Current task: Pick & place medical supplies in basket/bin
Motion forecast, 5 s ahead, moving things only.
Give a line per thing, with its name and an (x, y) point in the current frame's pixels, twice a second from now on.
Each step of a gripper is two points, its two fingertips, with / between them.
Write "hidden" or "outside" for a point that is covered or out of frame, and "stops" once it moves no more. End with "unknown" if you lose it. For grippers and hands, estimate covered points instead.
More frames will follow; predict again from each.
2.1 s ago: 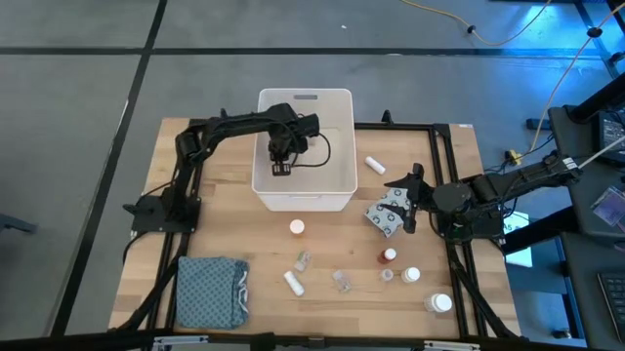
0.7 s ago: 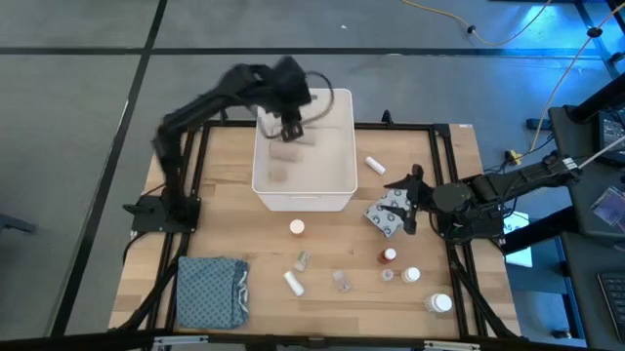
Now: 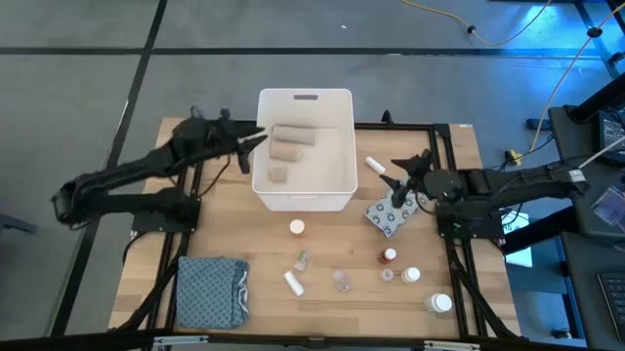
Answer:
white gauze roll: (375, 165) (375, 165) (375, 165) (375, 165) (369, 146) (357, 106) hidden hidden hidden hidden hidden
robot's left gripper: (265, 129)/(267, 135) (257, 142)/(260, 147) stops
robot's right gripper: (380, 174)/(391, 161) (376, 163)/(387, 152) (374, 173)/(384, 163) (377, 170)/(382, 165) (382, 165)/(382, 165) (379, 108)/(379, 108) (311, 108)/(311, 108) (293, 123)/(293, 123) (290, 136)/(290, 135) (288, 136)/(289, 132) (291, 127)/(292, 121)

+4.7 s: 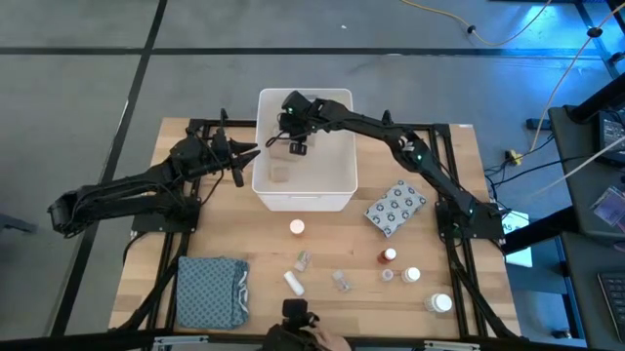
white gauze roll: (294, 283) (294, 283) (294, 283) (294, 283) (294, 283) (294, 283) (294, 283) (294, 283) (299, 282) (308, 219) hidden
robot's left gripper: (258, 145)/(260, 151) (258, 145)/(260, 150) (260, 148)/(262, 154) (262, 164)/(261, 172) (280, 185)/(277, 197) (291, 240)/(285, 251) (299, 268)/(292, 275) (294, 277)/(289, 282) (291, 283)/(291, 283) (310, 213)/(310, 213) (297, 147)/(297, 147)
robot's right gripper: (290, 133)/(291, 128) (294, 123)/(296, 117) (320, 133)/(322, 126) (361, 162)/(363, 155) (374, 175)/(375, 168) stops

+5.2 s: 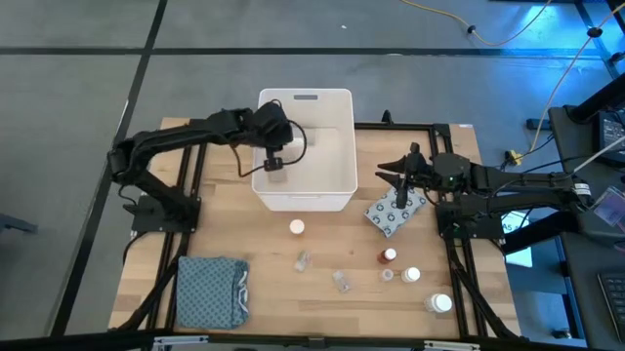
robot's left gripper: (286, 143)/(286, 144) (282, 155)/(282, 155) (279, 153)/(279, 156) (277, 150)/(278, 157) (291, 118)/(292, 126) (274, 120)/(275, 124) (261, 146)/(261, 146) (263, 152)/(263, 152) stops
robot's right gripper: (375, 172)/(378, 166) (375, 172)/(378, 166) (375, 173)/(378, 166) (376, 173)/(378, 166) (376, 173)/(378, 167) (376, 178)/(378, 172) (375, 190)/(376, 185) (375, 199)/(376, 188) (385, 182)/(398, 175) (398, 201)/(414, 190) (404, 219)/(406, 199)

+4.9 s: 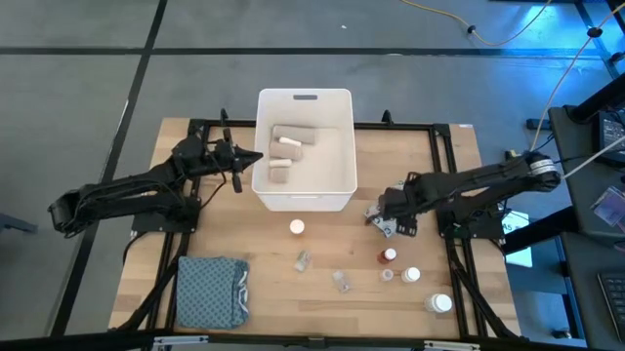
small grey patterned pouch: (394, 208) (391, 205) (388, 202) (384, 201) (382, 199) (380, 202) (374, 211) (371, 216) (368, 221) (366, 228) (364, 232)
robot's left gripper: (263, 155)/(263, 155) (263, 155)/(263, 155) (262, 152)/(262, 152) (261, 149)/(261, 149) (261, 149)/(261, 149) (261, 149)/(261, 150) (261, 150)/(261, 150) (269, 170)/(269, 171) (295, 207)/(295, 207) (323, 232)/(323, 233) (330, 243)/(330, 252)
robot's right gripper: (402, 217)/(406, 197) (402, 220)/(398, 201) (397, 217)/(393, 202) (386, 215)/(385, 207) (381, 211)/(381, 209) (379, 211)/(379, 211) (370, 227)/(370, 227) (366, 227)/(366, 227) (362, 234)/(362, 234) (364, 242)/(364, 242) (362, 244)/(362, 244)

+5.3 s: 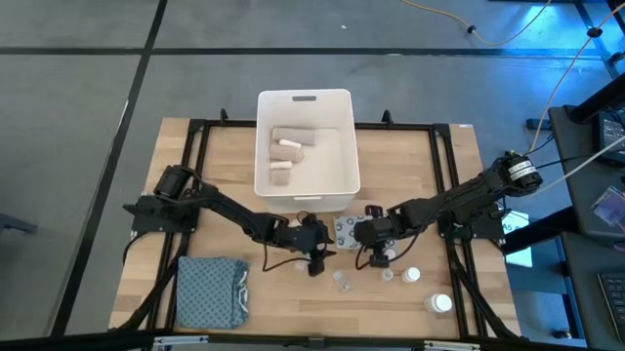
robot's left gripper: (335, 243)/(336, 253) (335, 237)/(338, 246) (336, 241)/(338, 248) (338, 245)/(338, 245) (338, 244)/(338, 244) (339, 243)/(339, 243) (341, 239)/(341, 239) (348, 237)/(348, 237) (352, 228)/(352, 228) stops
robot's right gripper: (361, 243)/(361, 243) (358, 244)/(358, 244) (354, 245)/(354, 245) (354, 245)/(354, 245) (356, 246)/(356, 244) (353, 243)/(352, 231) (355, 246)/(354, 232) (358, 249)/(355, 229) (359, 242)/(357, 221) (362, 250)/(360, 228) (362, 249)/(361, 222)

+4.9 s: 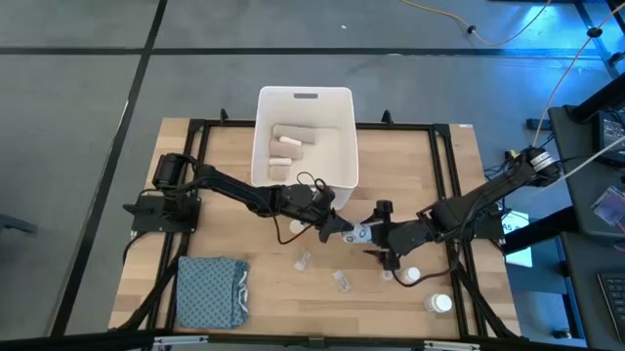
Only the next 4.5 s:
small grey patterned pouch: (362, 232) (362, 232) (363, 234) (363, 235) (362, 228) (361, 214) (343, 177) (318, 158) (316, 171) (317, 176)
robot's left gripper: (354, 226)/(354, 226) (354, 226)/(354, 226) (354, 224)/(354, 224) (354, 233)/(353, 239) (341, 243)/(334, 247) (304, 227)/(299, 230) (289, 168)/(290, 171) (279, 159)/(280, 161) stops
robot's right gripper: (364, 251)/(361, 225) (357, 246)/(359, 222) (359, 240)/(359, 229) (362, 241)/(362, 230) (366, 234)/(367, 222) (370, 227)/(371, 214) (340, 171)/(342, 156) (310, 161)/(309, 149) (312, 176)/(312, 167) (312, 186)/(312, 178)

